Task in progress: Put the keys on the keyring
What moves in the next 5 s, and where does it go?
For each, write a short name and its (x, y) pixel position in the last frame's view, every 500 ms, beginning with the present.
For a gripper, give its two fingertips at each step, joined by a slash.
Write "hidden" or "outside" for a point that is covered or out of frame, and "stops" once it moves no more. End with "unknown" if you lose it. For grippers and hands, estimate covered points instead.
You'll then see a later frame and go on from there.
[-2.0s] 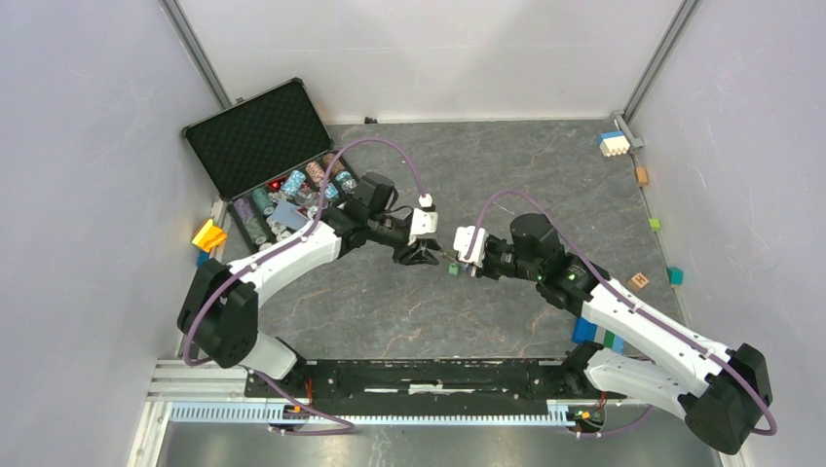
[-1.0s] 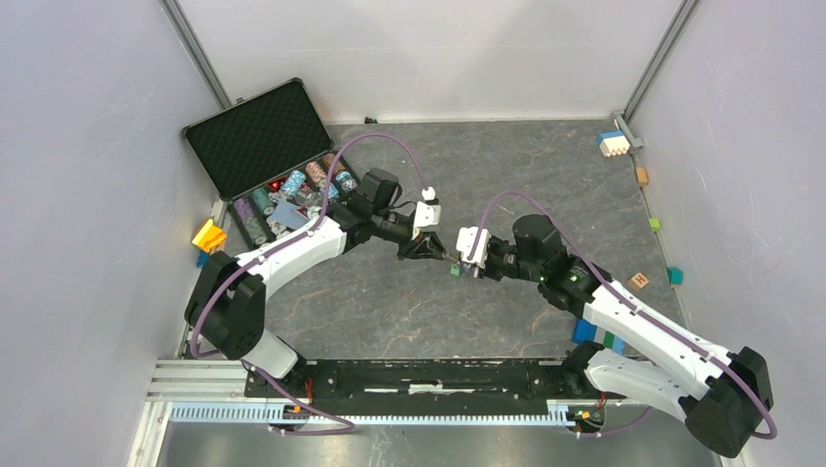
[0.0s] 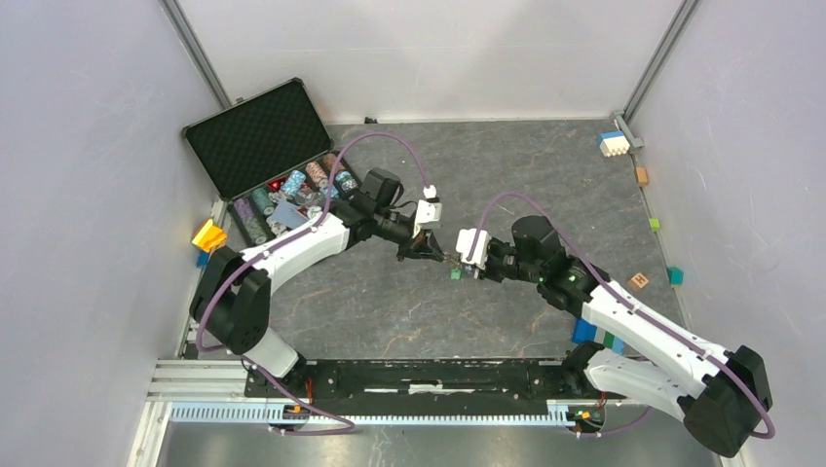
metal keyring: (452, 258) (446, 259) (441, 266) (438, 268) (439, 266) (442, 268) (447, 270) (448, 269) stops
green-tagged key: (456, 272) (447, 271) (442, 279) (429, 280) (428, 275) (433, 279) (437, 279) (438, 277) stops
blue-tagged key: (466, 268) (460, 269) (440, 278) (423, 284) (425, 276) (424, 277) (425, 277) (428, 276) (436, 272) stops
robot's left gripper: (443, 258)/(443, 258) (438, 259)/(438, 259) (439, 260)/(439, 260) (438, 263)/(438, 263) (439, 266)/(439, 266) (441, 268)/(441, 268) (444, 272)/(444, 272) (444, 272)/(444, 272) (436, 264)/(432, 278) (445, 248)/(443, 261) (450, 262)/(450, 263)
robot's right gripper: (464, 256)/(464, 256) (461, 256)/(461, 256) (455, 270)/(458, 252) (445, 265)/(448, 248) (444, 261)/(444, 260) (447, 263)/(447, 263) (451, 269)/(451, 269) (452, 265)/(452, 265) stops

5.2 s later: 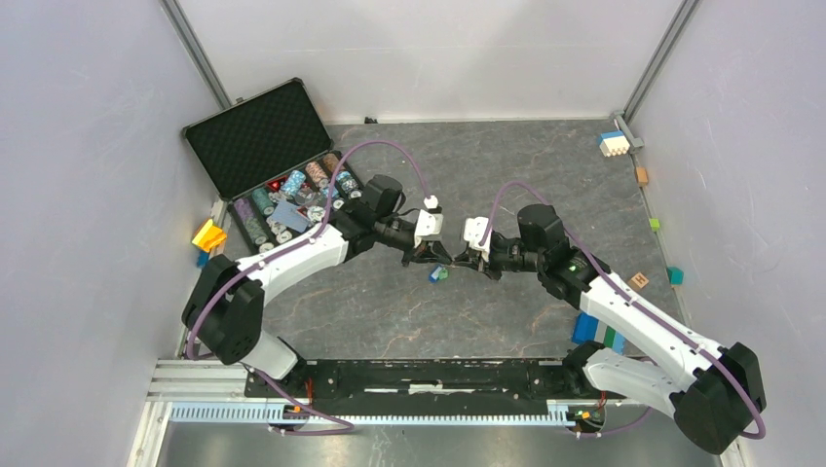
metal keyring: (452, 264) (452, 268) (453, 272) (450, 271) (449, 271) (449, 270) (449, 266) (451, 257) (454, 250) stops
green-tagged key: (443, 273) (443, 277) (441, 281) (436, 288) (436, 289) (440, 283) (440, 281) (444, 274) (449, 266) stops
robot's left gripper: (452, 263)/(452, 263) (451, 268)/(451, 268) (450, 271)/(450, 271) (449, 271)/(449, 271) (447, 269)/(447, 269) (448, 270)/(448, 270) (450, 263)/(447, 275) (434, 234)/(433, 257) (447, 242)/(448, 254) (454, 242)/(455, 249) (457, 244)/(457, 245)
robot's right gripper: (454, 260)/(454, 260) (456, 265)/(456, 265) (456, 268)/(456, 268) (457, 268)/(457, 263) (455, 265)/(455, 263) (453, 269)/(453, 269) (452, 269)/(452, 269) (458, 249)/(458, 249) (459, 239)/(459, 239) stops

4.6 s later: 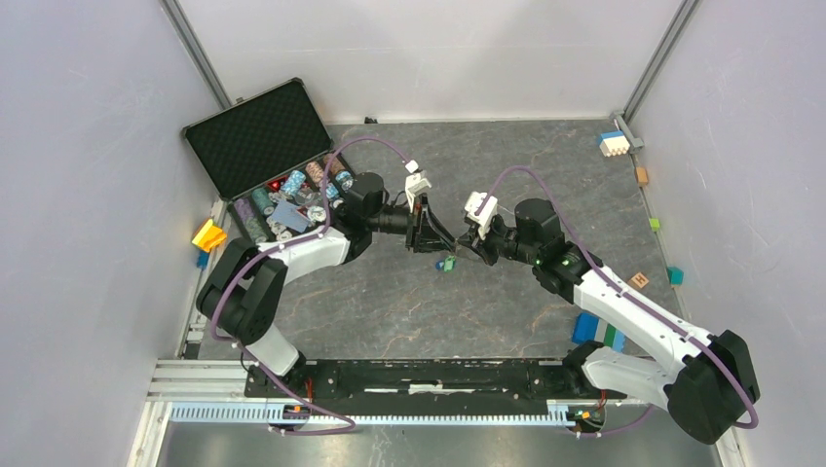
metal keyring: (456, 249) (456, 247) (456, 248) (445, 250) (445, 256) (441, 273) (439, 279) (441, 273) stops
green-tagged key: (449, 263) (449, 262) (448, 263) (429, 268) (435, 274) (434, 278) stops
blue-tagged key: (440, 264) (441, 263) (440, 262) (435, 267) (441, 279) (439, 284) stops
robot's left gripper: (455, 241)/(456, 248) (458, 244)/(458, 244) (460, 242)/(460, 242) (450, 238)/(450, 238) (447, 242)/(447, 242) (436, 271)/(436, 271) (440, 269)/(440, 269) (443, 268)/(443, 268) (446, 266)/(446, 266) (446, 265)/(446, 265) (448, 260)/(447, 271)
robot's right gripper: (459, 238)/(459, 238) (459, 238)/(459, 238) (462, 237)/(463, 236) (463, 250)/(471, 228) (457, 255)/(463, 234) (447, 272)/(448, 256) (448, 280)/(447, 266) (449, 277)/(449, 267) (449, 267)/(450, 264) stops

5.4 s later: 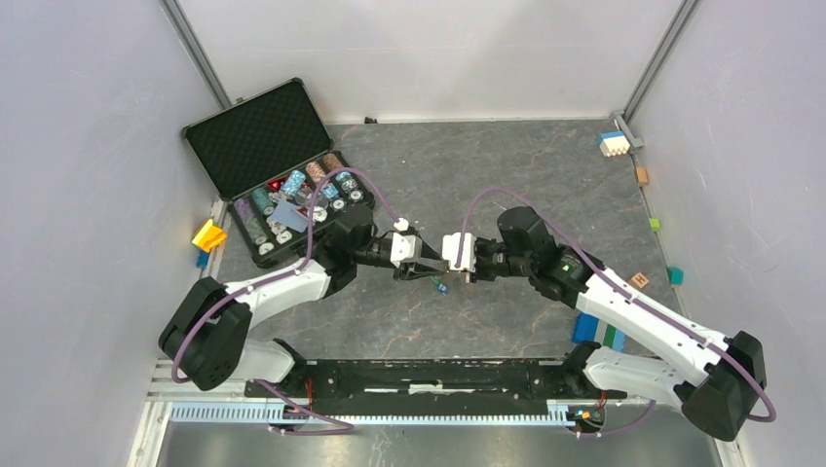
robot's left gripper: (445, 261)/(444, 272) (443, 268)/(442, 271) (442, 267)/(442, 269) (435, 252)/(435, 255) (435, 255)/(435, 260) (433, 256)/(432, 262) (439, 257)/(439, 263) stops

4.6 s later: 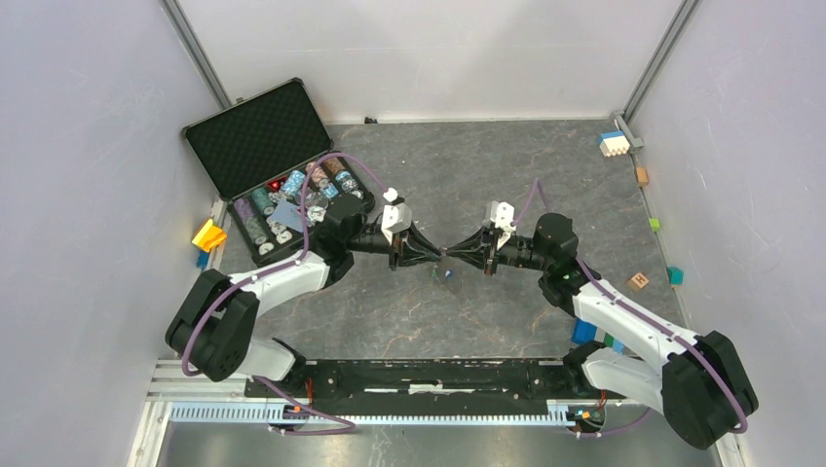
green-tagged key: (438, 272) (434, 280) (434, 279) (427, 269) (439, 271) (449, 284) (447, 284) (448, 286) (449, 286) (449, 283) (447, 276)
blue-tagged key: (447, 275) (436, 285) (436, 284) (427, 274) (440, 273) (453, 288) (451, 291) (453, 291) (454, 290) (454, 285) (451, 277)
robot's left gripper: (442, 255)/(442, 258) (439, 256)/(438, 262) (443, 255)/(442, 261) (445, 256)/(445, 256) (443, 247)/(443, 247) (439, 260)/(439, 260) (442, 262)/(442, 262) (443, 263)/(443, 263) (443, 263)/(443, 263) (438, 260)/(437, 274) (440, 258)/(439, 271)

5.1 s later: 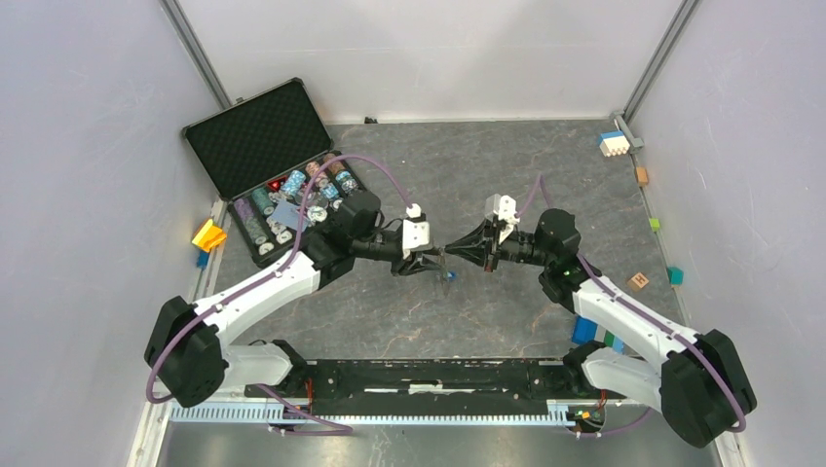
metal keyring: (443, 262) (443, 254) (443, 252) (444, 256) (441, 260) (435, 257) (438, 271) (437, 280) stops
green-tagged key: (445, 273) (444, 269) (442, 269) (443, 273) (439, 276) (438, 264) (445, 275) (447, 283) (444, 285) stops
blue-tagged key: (449, 275) (446, 274) (447, 273) (448, 274) (446, 276) (442, 268) (449, 283) (453, 294) stops
robot's left gripper: (441, 255)/(441, 266) (443, 247)/(443, 252) (442, 246)/(442, 249) (442, 250)/(442, 254) (442, 250)/(442, 250) (437, 250)/(437, 250) (435, 261)/(435, 261) (439, 263)/(439, 263) (440, 262)/(440, 262) (433, 253)/(433, 267) (436, 255)/(434, 271)

